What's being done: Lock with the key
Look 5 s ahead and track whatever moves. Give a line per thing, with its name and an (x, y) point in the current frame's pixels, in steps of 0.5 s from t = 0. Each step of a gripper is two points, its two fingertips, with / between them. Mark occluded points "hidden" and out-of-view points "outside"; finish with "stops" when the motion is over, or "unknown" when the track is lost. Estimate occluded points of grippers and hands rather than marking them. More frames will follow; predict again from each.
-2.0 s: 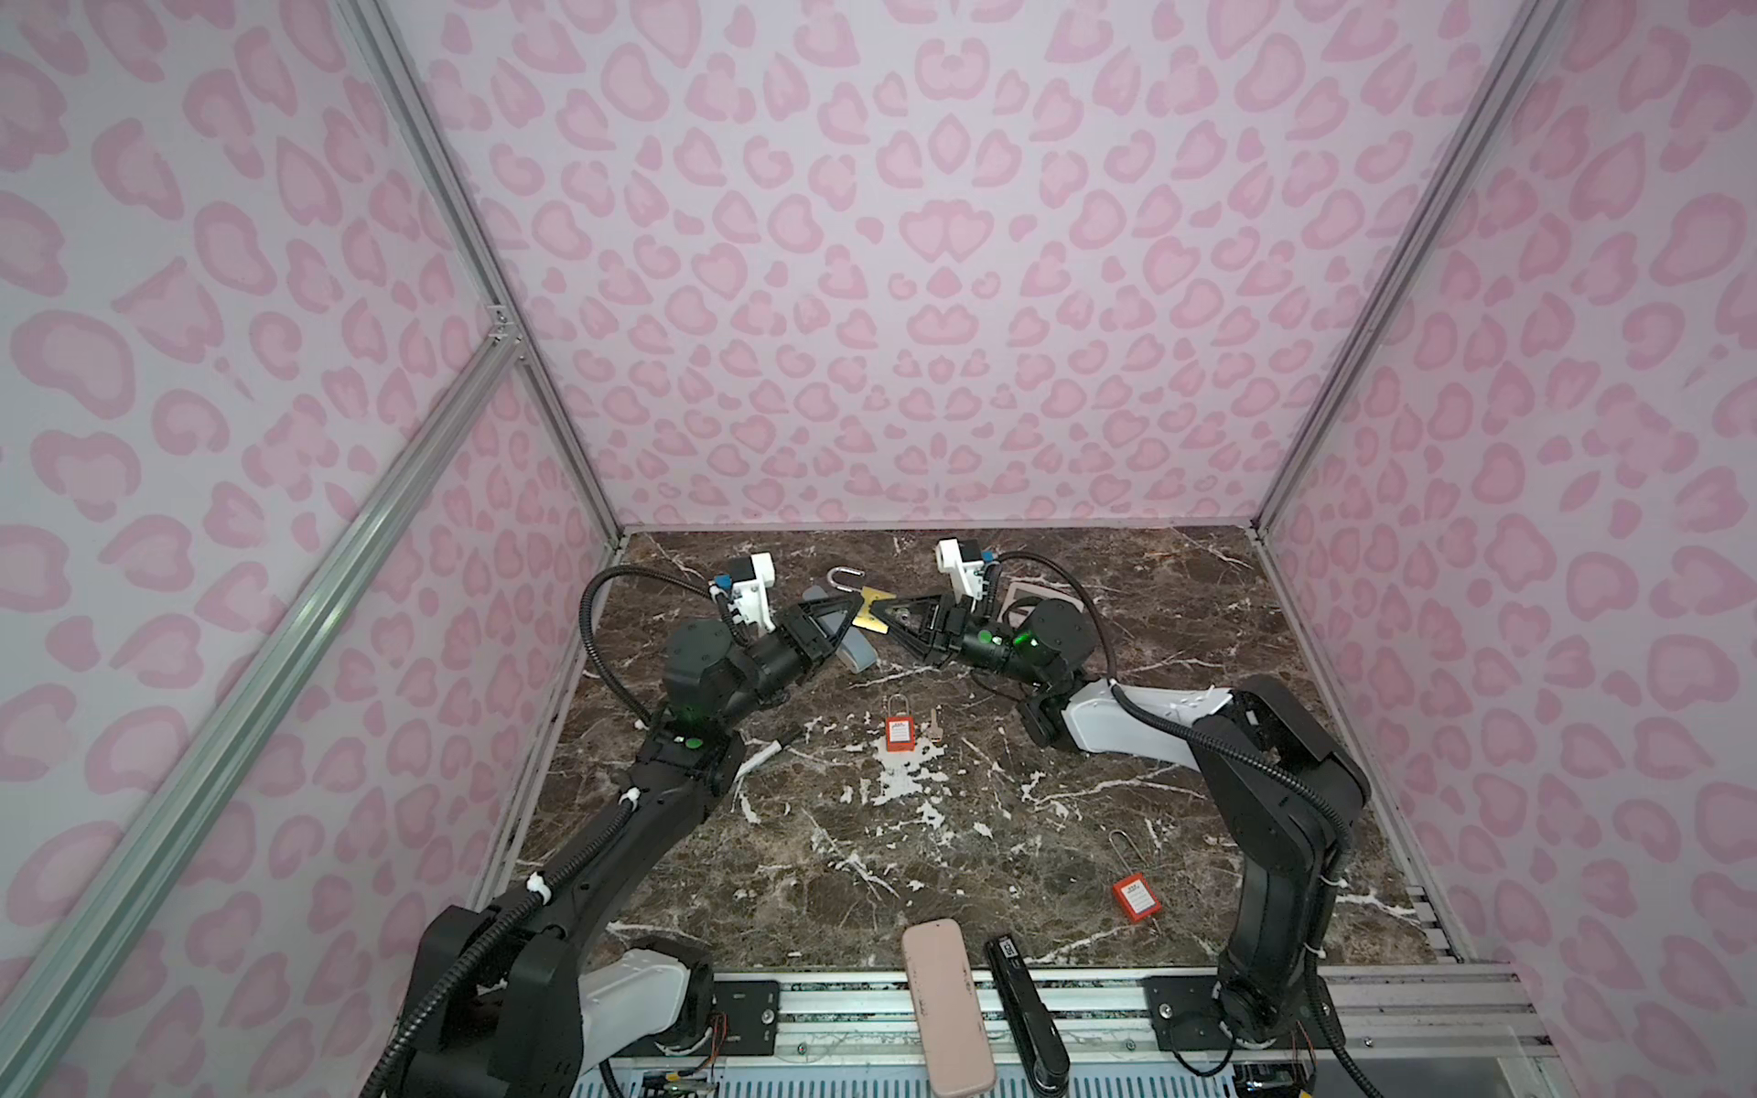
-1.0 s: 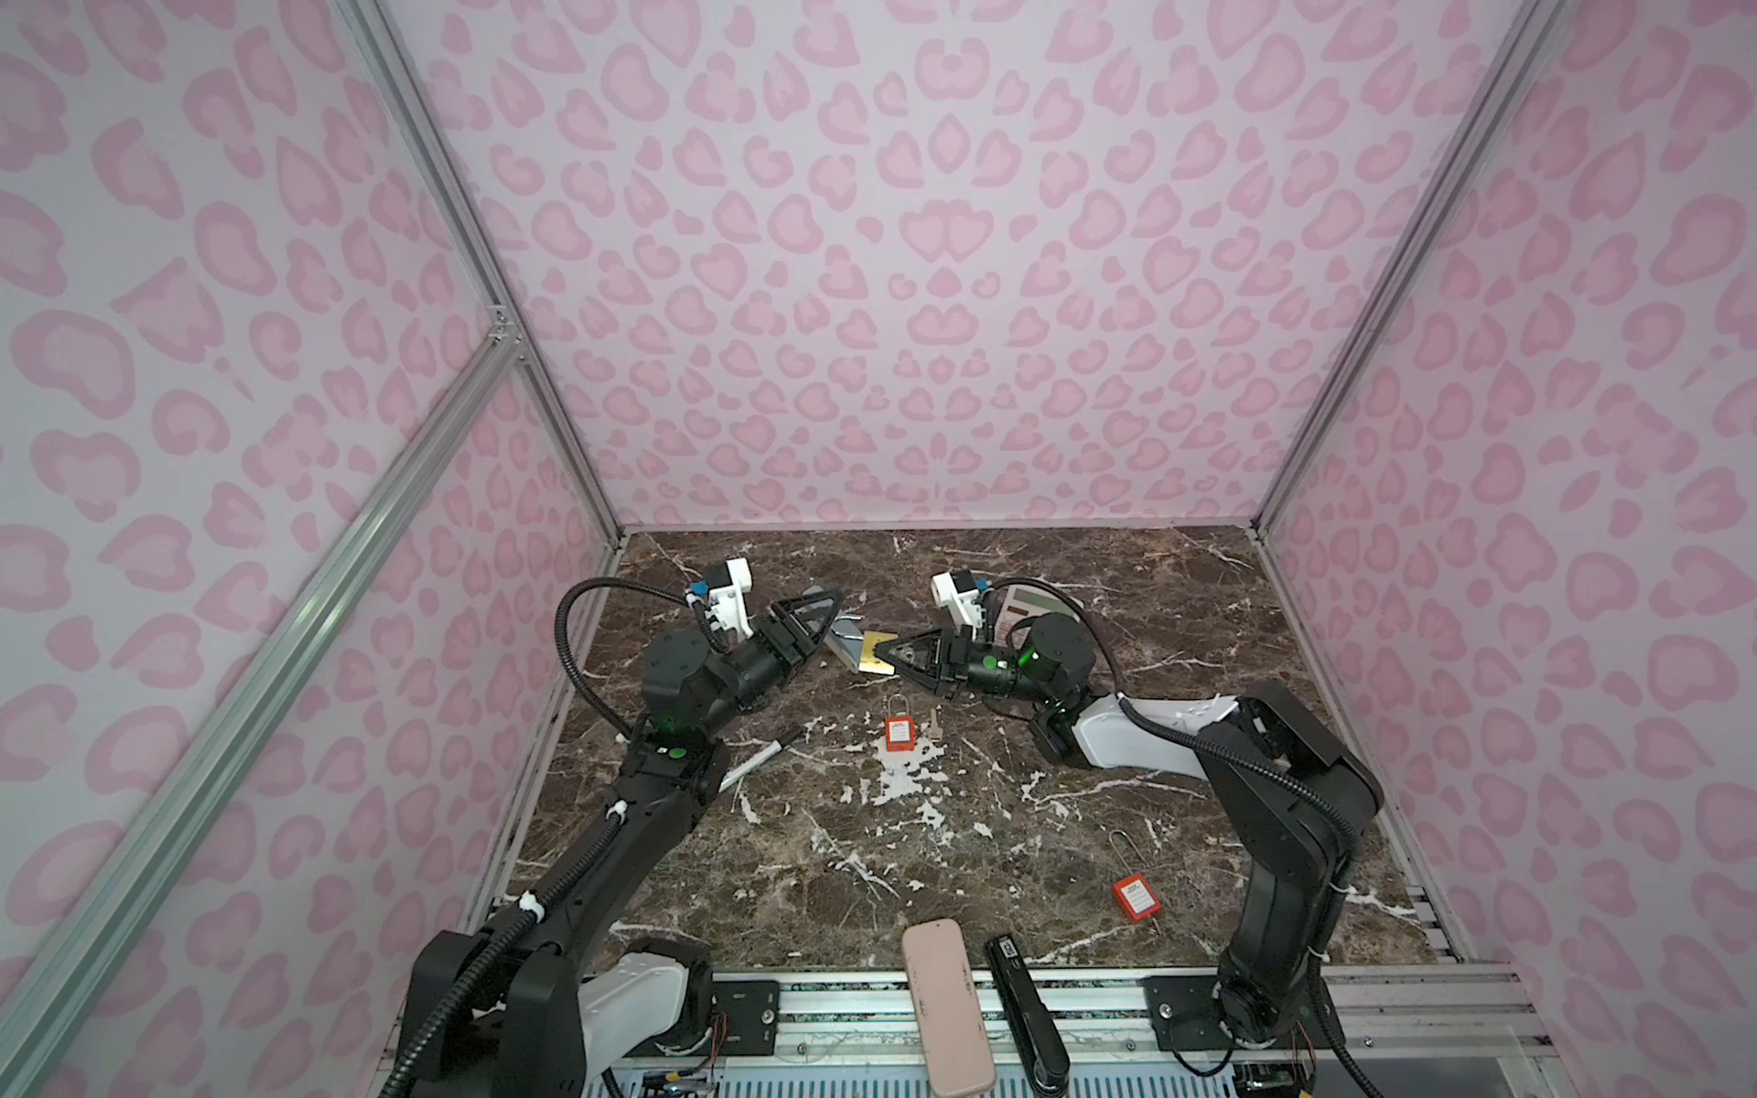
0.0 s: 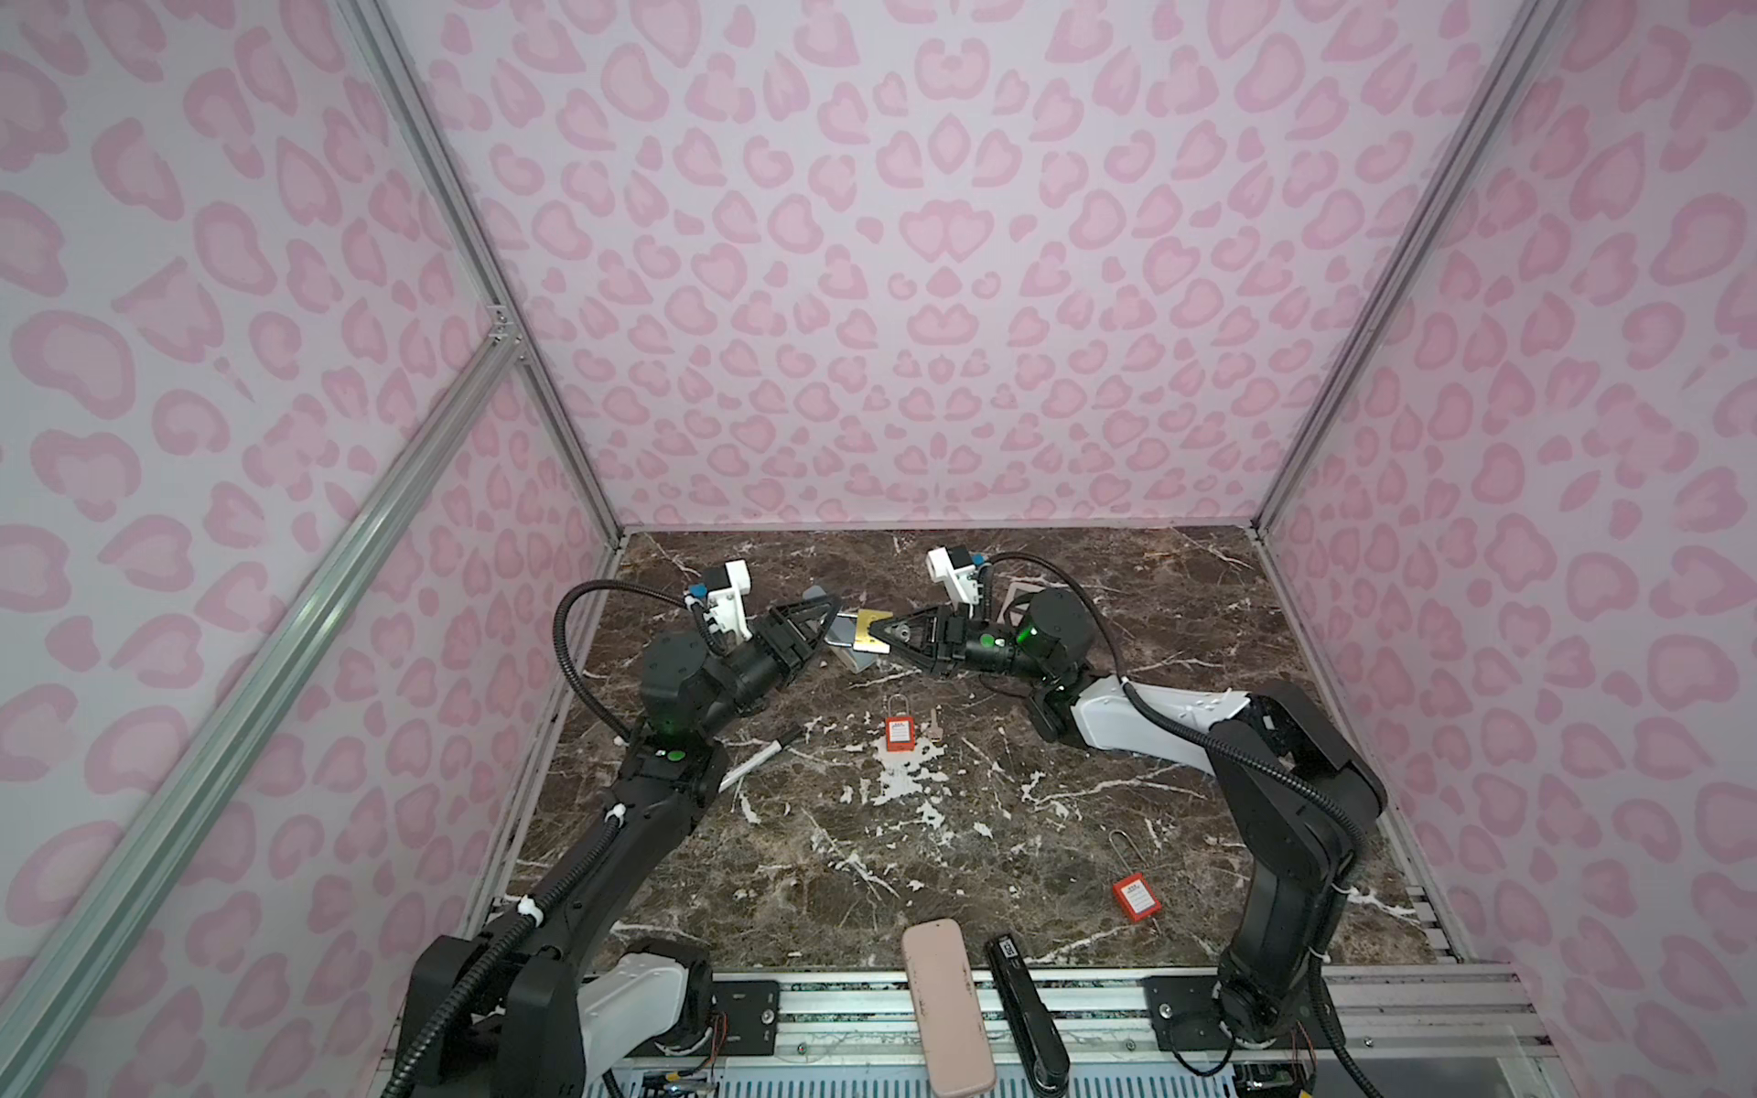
brass padlock: (865, 629) (872, 624) (876, 618) (880, 619) (888, 623) (894, 622) (897, 616) (891, 611) (889, 603) (892, 599) (903, 607)
robot's left gripper: (835, 610)/(841, 600) (836, 609)/(839, 603) (838, 611)/(841, 605) (853, 615)/(860, 608) (857, 618)/(864, 612) (860, 620)/(864, 616) (862, 620)/(864, 618) (862, 615)/(863, 614) (863, 605)/(864, 604) (879, 588)/(881, 587) (875, 615)/(879, 611)
robot's right gripper: (872, 627)/(872, 630) (878, 622)/(877, 625) (882, 618)/(881, 621) (889, 618)/(888, 621) (900, 625)/(900, 628) (902, 620)/(902, 623) (904, 616)/(904, 618) (894, 613)/(894, 616) (890, 601)/(890, 604) (887, 595)/(887, 598) (917, 604)/(917, 606)

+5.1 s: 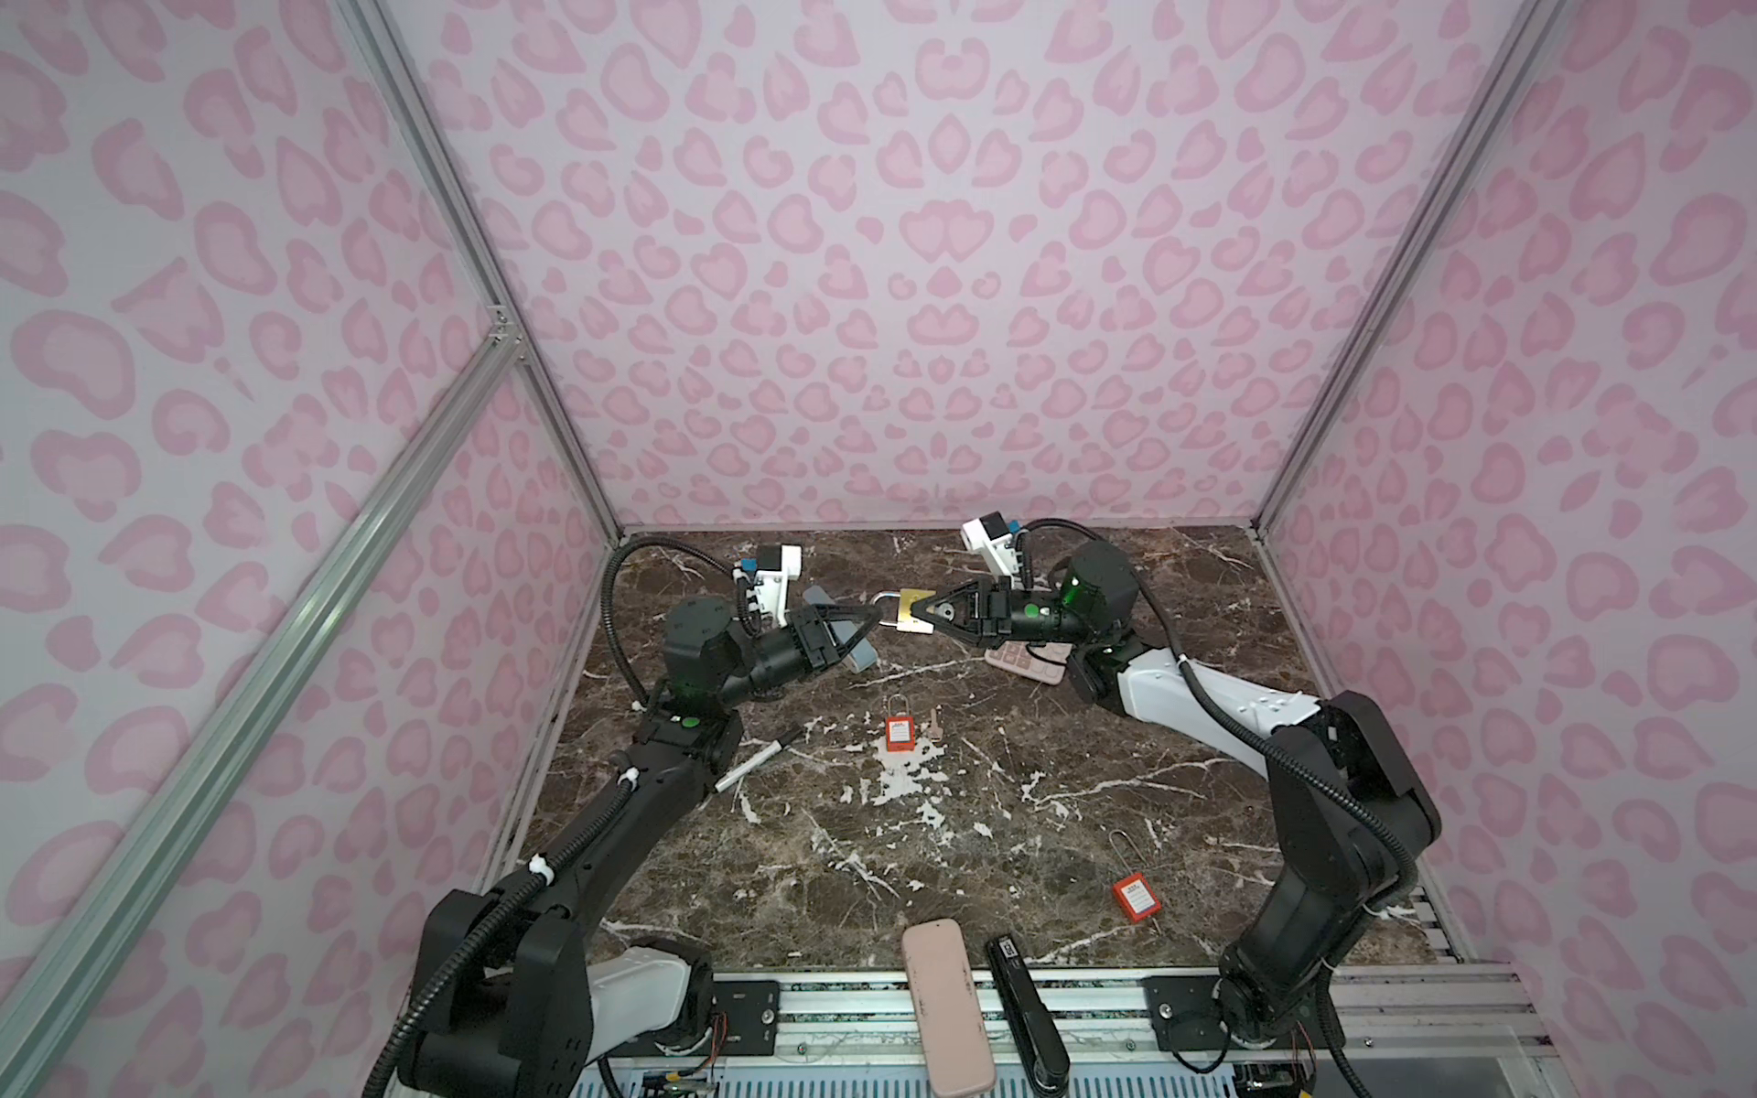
brass padlock: (906, 609) (895, 615) (898, 620) (898, 620) (897, 622) (896, 625) (887, 623) (873, 619) (899, 656) (931, 697) (949, 710)
robot's left gripper: (876, 617)/(880, 613) (878, 617)/(880, 615) (879, 618)/(880, 618) (878, 618)/(879, 617) (877, 618)/(878, 618) (876, 622)/(877, 621) (872, 626)/(873, 625) (857, 624)/(858, 623) (858, 625)/(859, 624) (924, 697)/(926, 695) (959, 714)/(962, 714)
robot's right gripper: (914, 608)/(914, 610) (901, 614)/(901, 617) (909, 612)/(908, 619) (921, 612)/(919, 618) (925, 614)/(924, 618) (925, 617)/(925, 620) (925, 615)/(925, 615) (932, 613)/(932, 614) (955, 603)/(955, 603) (969, 621)/(969, 621) (1005, 627)/(1005, 627)

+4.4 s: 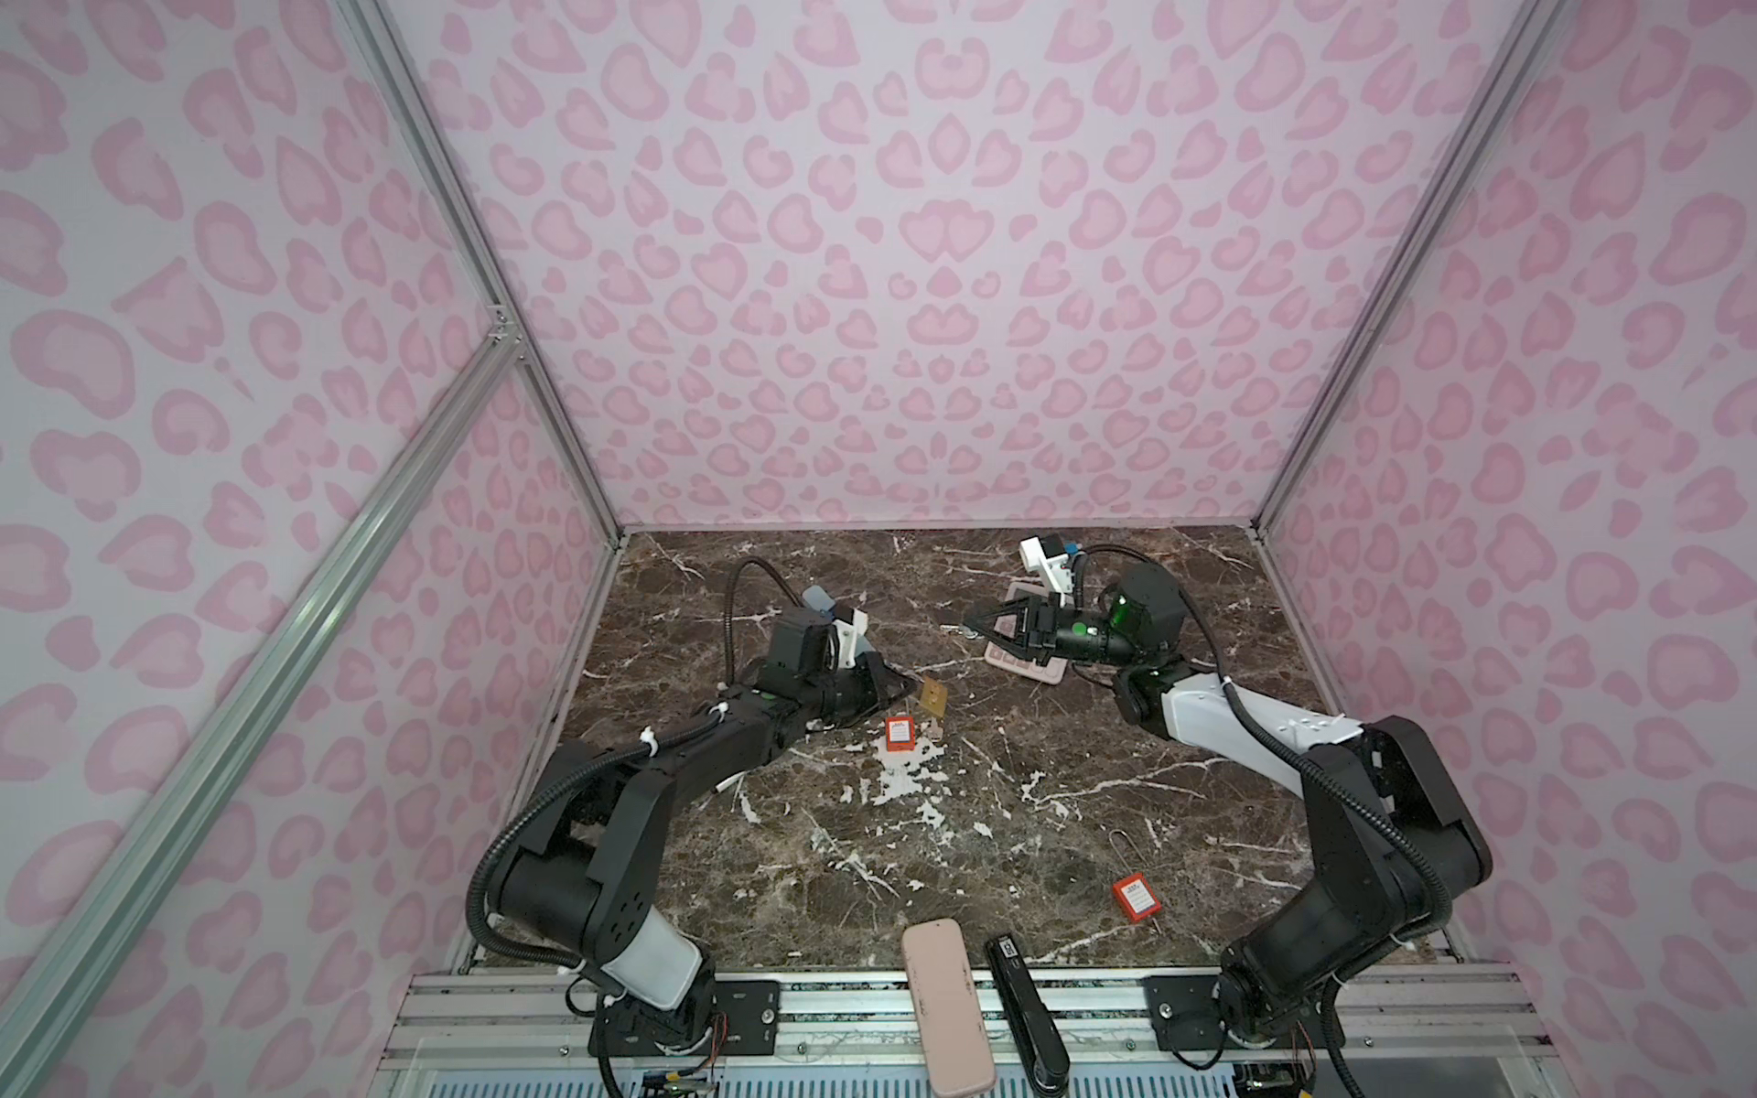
brass padlock: (928, 694) (945, 707) (962, 720) stops
robot's left gripper: (912, 686)/(914, 685) (957, 713)/(960, 713) (958, 714)/(961, 714) (957, 713)/(962, 713) (958, 708)/(966, 708) (947, 694)/(973, 695) (995, 687)/(1022, 691) (1009, 708)/(1036, 713) (1010, 719)/(1036, 726) (1007, 724)/(1034, 730) (1005, 691)/(1033, 694)
robot's right gripper: (966, 619)/(966, 619) (998, 624)/(998, 625) (1015, 635)/(1015, 636) (1015, 637)/(1015, 637) (1017, 640)/(1017, 641) (1042, 635)/(1043, 635) (1092, 632)/(1092, 633) (1105, 640)/(1106, 641) (1105, 642)/(1105, 643) (1104, 645)/(1105, 646) (1098, 677)/(1098, 678)

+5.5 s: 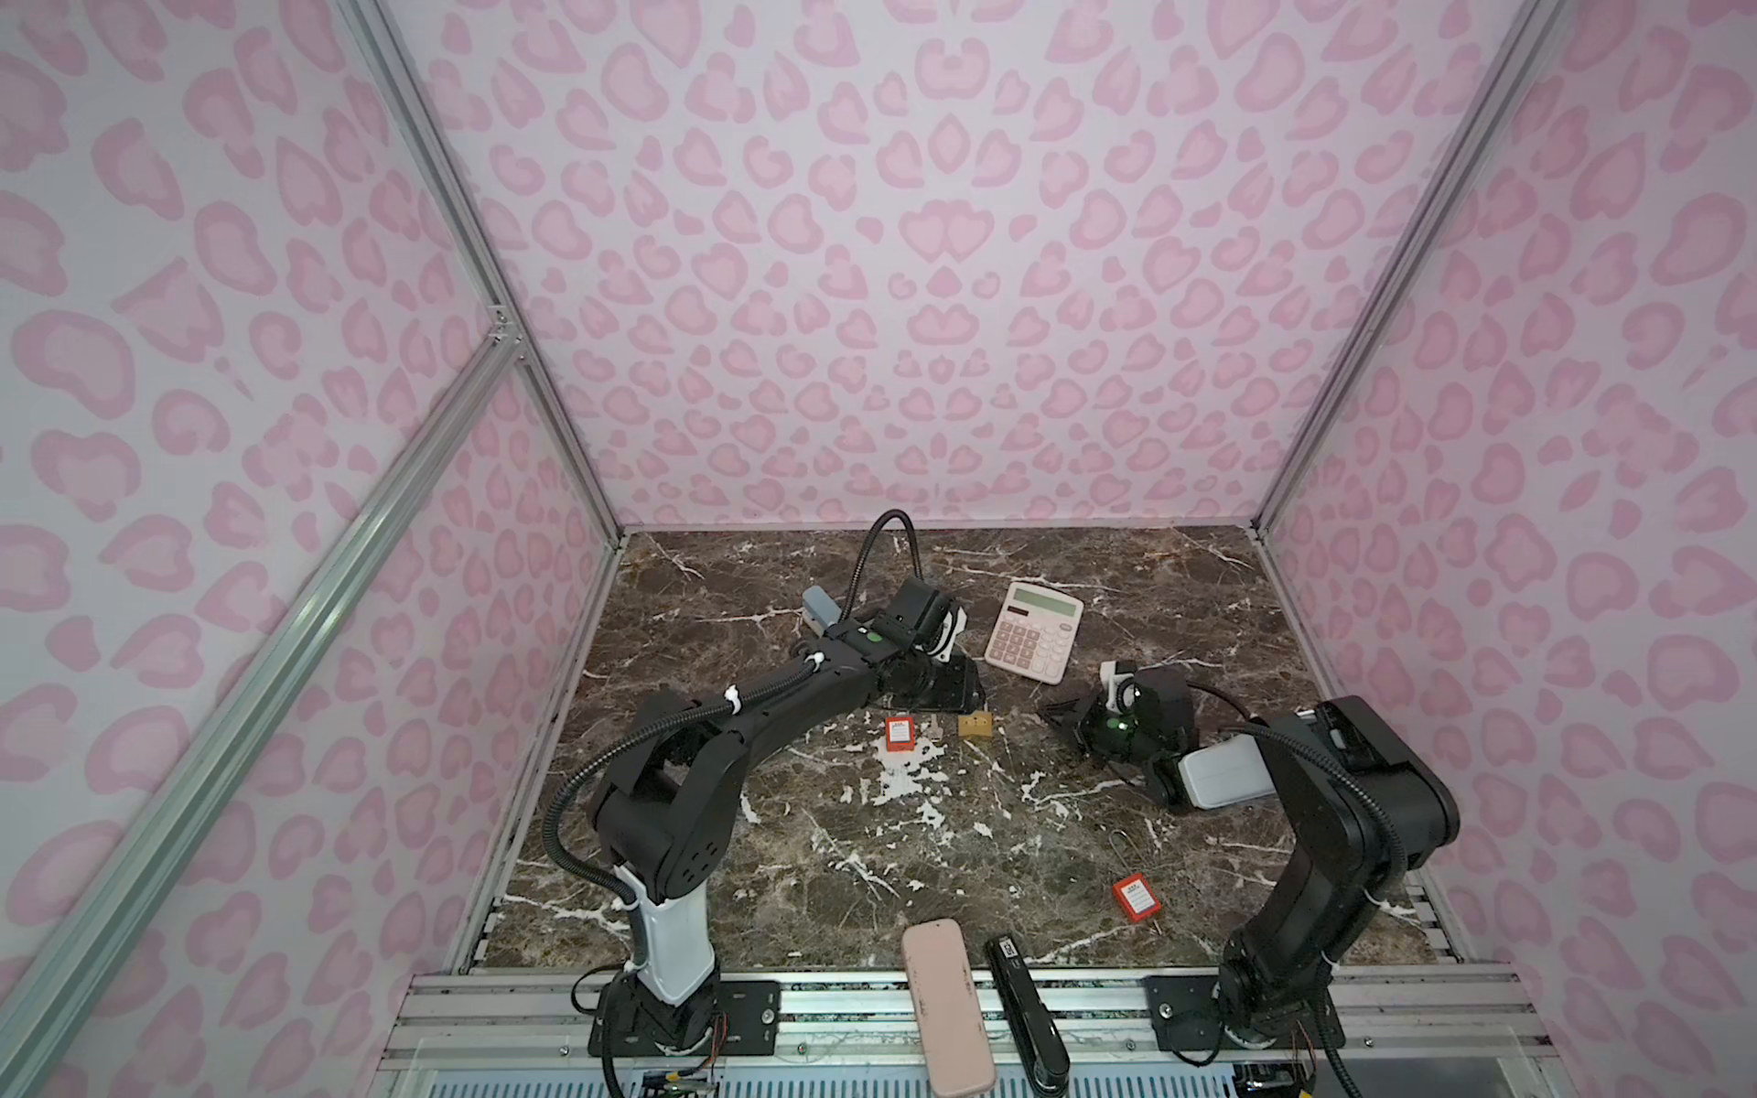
robot's right gripper: (1039, 711)/(1040, 711) (1021, 712)/(1022, 713) (1026, 698)/(1047, 721) (1013, 702)/(1030, 720) (1005, 713)/(1019, 731) (1023, 703)/(1048, 718) (1064, 809)/(1115, 814) (1097, 873)/(1156, 873) (1103, 900)/(1155, 899) (1100, 903)/(1141, 900) (1098, 900)/(1124, 896)

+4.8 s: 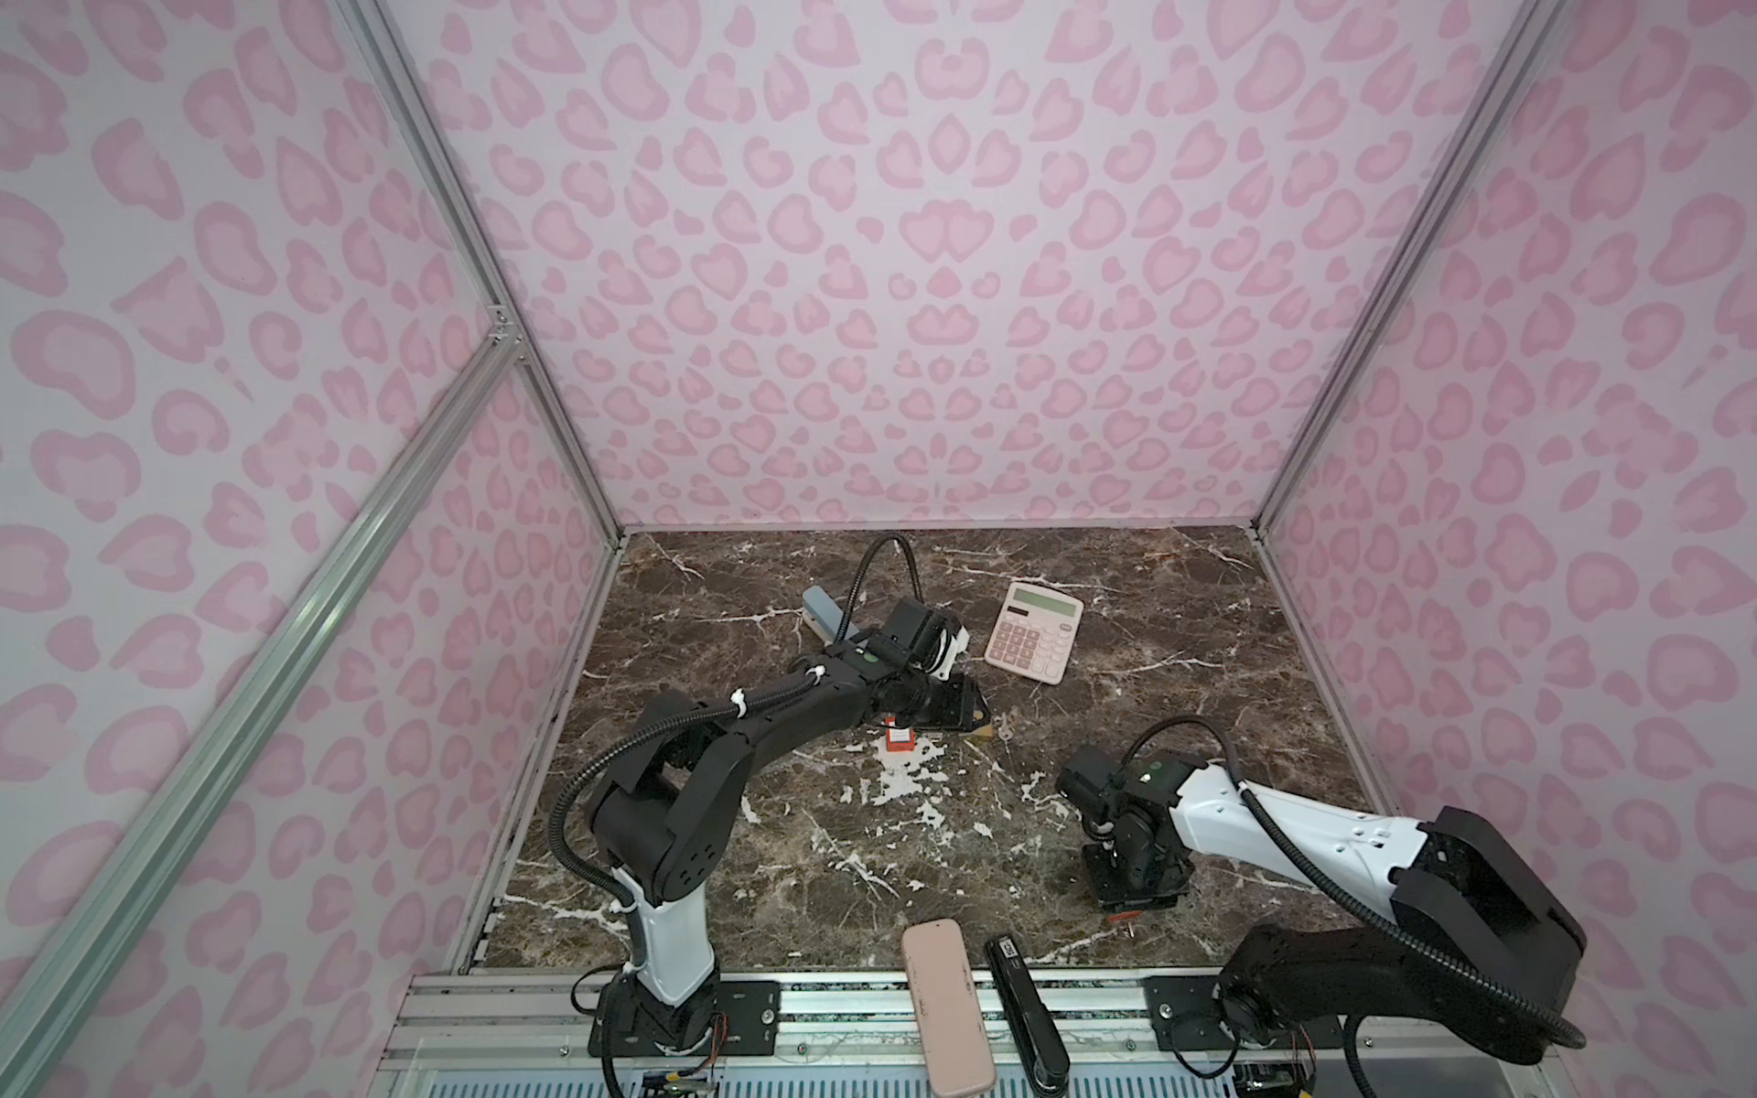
red padlock: (1126, 898) hidden (1016, 705) (981, 694) (967, 696) (964, 686) (964, 665) (955, 628) (938, 580) (926, 558) (921, 559)
robot's left gripper: (965, 719)/(991, 719) (965, 720)/(989, 715) (964, 696)/(986, 689) (957, 694)/(978, 687) (957, 693)/(976, 686) (968, 684)/(973, 682) (974, 659)/(983, 655) (959, 621)/(967, 617) (933, 565)/(939, 560) (923, 540)/(927, 535) (917, 549)/(922, 544)
robot's right gripper: (1106, 910)/(1135, 907) (1073, 832)/(1098, 829) (1019, 728)/(1040, 723) (983, 714)/(1003, 707) (964, 716)/(983, 708) (958, 712)/(976, 703) (953, 703)/(987, 685) (1010, 636)/(1043, 632) (1006, 567)/(1021, 587) (941, 556)/(940, 584) (925, 550)/(918, 570)

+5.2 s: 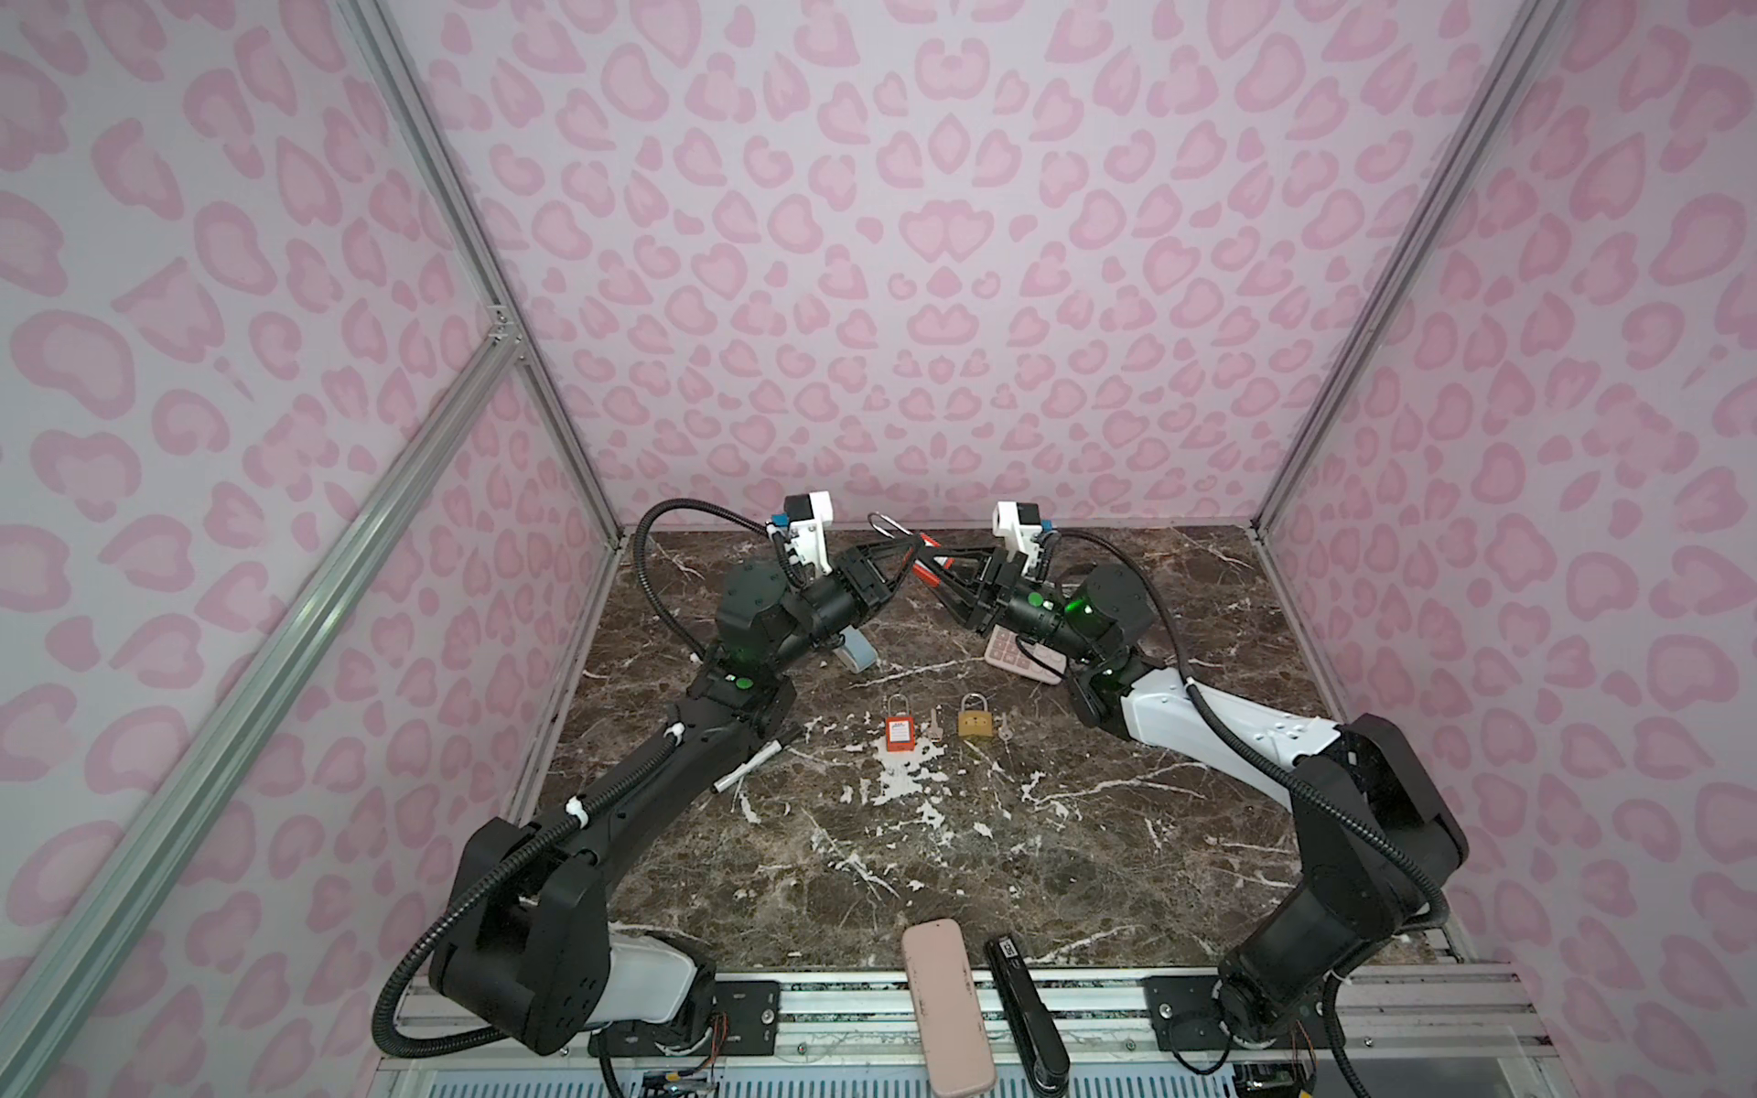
robot's left gripper: (917, 546)/(921, 541) (915, 548)/(918, 543) (913, 550)/(917, 544) (899, 551)/(908, 538) (874, 556)/(884, 541) (867, 557)/(876, 540) stops

